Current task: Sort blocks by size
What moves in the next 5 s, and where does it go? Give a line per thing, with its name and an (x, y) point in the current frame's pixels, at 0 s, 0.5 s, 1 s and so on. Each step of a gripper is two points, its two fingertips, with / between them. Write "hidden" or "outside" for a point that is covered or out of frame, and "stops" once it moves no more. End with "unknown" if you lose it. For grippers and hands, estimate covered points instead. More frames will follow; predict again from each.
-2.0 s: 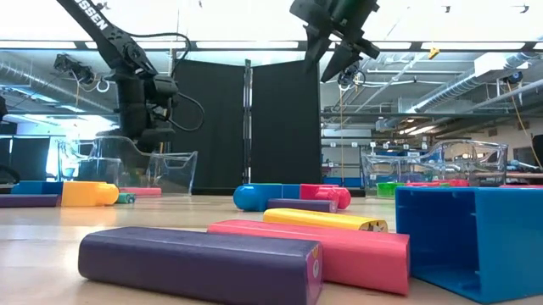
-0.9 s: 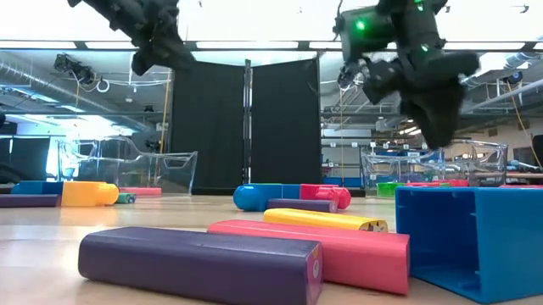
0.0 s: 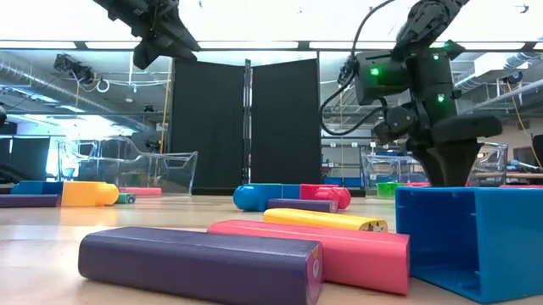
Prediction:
yellow rectangular stick block: hidden hidden hidden hidden (286, 54) (284, 50) (282, 45) (281, 42) (283, 45) (283, 52) (283, 53)
robot's left gripper: (197, 60)/(200, 51) (201, 54)/(204, 45) (201, 54)/(204, 45) (203, 51)/(206, 43) (219, 28)/(223, 18) (247, 27)/(250, 15) (264, 29)/(268, 18) (270, 39)/(275, 28) (278, 44)/(283, 34) (280, 48)/(282, 43) (280, 47)/(282, 43)
robot's right gripper: (456, 199)/(441, 197) (464, 211)/(450, 208) (456, 211)/(450, 210) (388, 167)/(386, 168) (296, 72)/(300, 77) (275, 38)/(281, 46) (278, 42)/(284, 49) (278, 42)/(284, 49) (278, 44)/(285, 51) (280, 49)/(286, 56) (278, 47)/(287, 58)

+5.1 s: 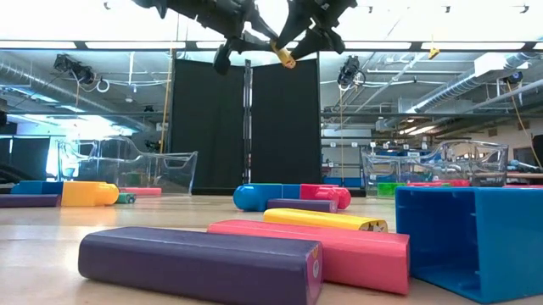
yellow rectangular stick block: (283, 53) (239, 75) (175, 112) (141, 152) (130, 185) stops
pink rectangular stick block: (140, 191) (140, 191) (140, 191) (148, 191) (166, 191) (173, 191) stops
robot's left gripper: (279, 49)/(282, 44) (246, 62)/(249, 58) (168, 106)/(171, 105) (154, 152)/(157, 151) (138, 179)/(144, 179) (139, 177)/(150, 175) (148, 137)/(159, 134) (164, 93)/(173, 87) (171, 66)/(177, 54) (169, 58)/(176, 43) (136, 94)/(124, 88)
robot's right gripper: (277, 47)/(288, 59) (305, 55)/(318, 67) (308, 55)/(322, 66) (306, 55)/(322, 66) (306, 53)/(322, 65) (306, 53)/(322, 64) (308, 53)/(324, 64) (321, 83)/(336, 91) (336, 113)/(347, 123) (365, 93)/(367, 107) (373, 95)/(375, 109)

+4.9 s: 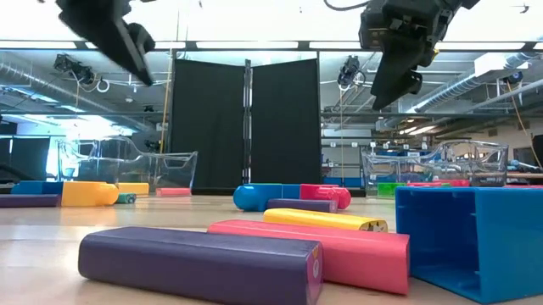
yellow studded building block: (89, 194) (89, 194) (89, 194) (92, 194) (92, 194) (88, 195) (86, 195) (87, 195) (90, 194) (131, 159) (197, 100)
robot's left gripper: (150, 83)/(139, 75) (95, 125)/(87, 123) (86, 170)/(75, 173) (89, 179)/(78, 181) (87, 181)/(68, 181) (82, 180)/(60, 175) (99, 170)/(75, 168) (91, 188)/(66, 189) (83, 204)/(65, 206) (97, 190)/(87, 189) (192, 121)/(188, 113)
robot's right gripper: (373, 95)/(375, 109) (363, 89)/(366, 104) (352, 82)/(358, 99) (351, 82)/(359, 100) (351, 81)/(358, 99) (351, 81)/(358, 99) (350, 81)/(358, 99) (350, 81)/(357, 99) (348, 80)/(356, 98) (348, 80)/(356, 98) (344, 48)/(349, 70)

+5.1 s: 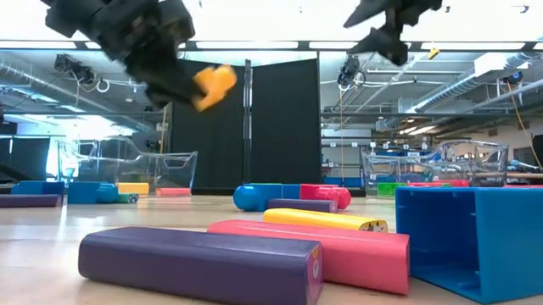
yellow studded building block: (210, 88) (248, 3) hidden hidden hidden hidden (407, 0) (462, 0) hidden hidden hidden
robot's left gripper: (208, 104)/(206, 95) (254, 15)/(256, 1) outside outside outside outside (281, 19)/(288, 2) (217, 67)/(220, 57) (183, 72)/(183, 54) (185, 59)/(182, 35) (181, 58)/(176, 33)
robot's right gripper: (344, 28)/(347, 53) outside outside outside outside outside outside/(380, 6) outside/(491, 15) outside outside outside

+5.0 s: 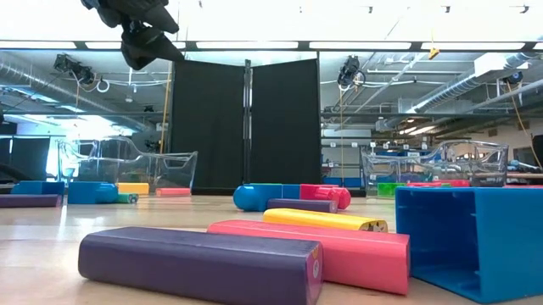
green studded building block: (263, 192) (263, 192) (263, 192) (263, 192) (263, 192) (263, 192) (263, 192) (266, 192) (275, 192) (284, 192) (288, 192)
robot's left gripper: (182, 58)/(176, 32) (181, 60)/(175, 35) (182, 60)/(175, 36) (186, 56)/(180, 31) (205, 27)/outside (212, 41)/(214, 5) (222, 28)/outside (248, 106)/(263, 93) (257, 184)/(259, 187) (248, 196)/(248, 200) (265, 174)/(266, 171)
robot's right gripper: outside outside outside outside outside (499, 34)/(503, 55) (488, 36)/(488, 57) (462, 38)/(467, 57) (446, 44)/(454, 61) (442, 55)/(451, 71) (443, 54)/(452, 71)

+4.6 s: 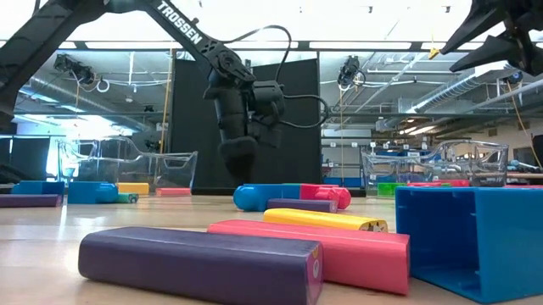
green studded building block: (287, 192) (289, 192) (290, 192) (292, 192) (295, 190) (307, 165) (332, 111) (356, 56) (367, 20) (370, 0) (371, 0)
robot's left gripper: (248, 196)/(248, 197) (273, 169)/(273, 165) (284, 175)/(291, 174) (286, 194)/(295, 195) (288, 195)/(292, 195) (295, 182)/(296, 182) (310, 171)/(310, 170) (360, 72)/(360, 72) outside stops
robot's right gripper: (443, 54)/(452, 70) (443, 54)/(452, 71) (443, 54)/(452, 70) (443, 52)/(452, 69) (442, 49)/(450, 66) (441, 47)/(449, 65) (433, 45)/(442, 62) (412, 46)/(426, 64) outside/(388, 8) outside/(372, 1) outside

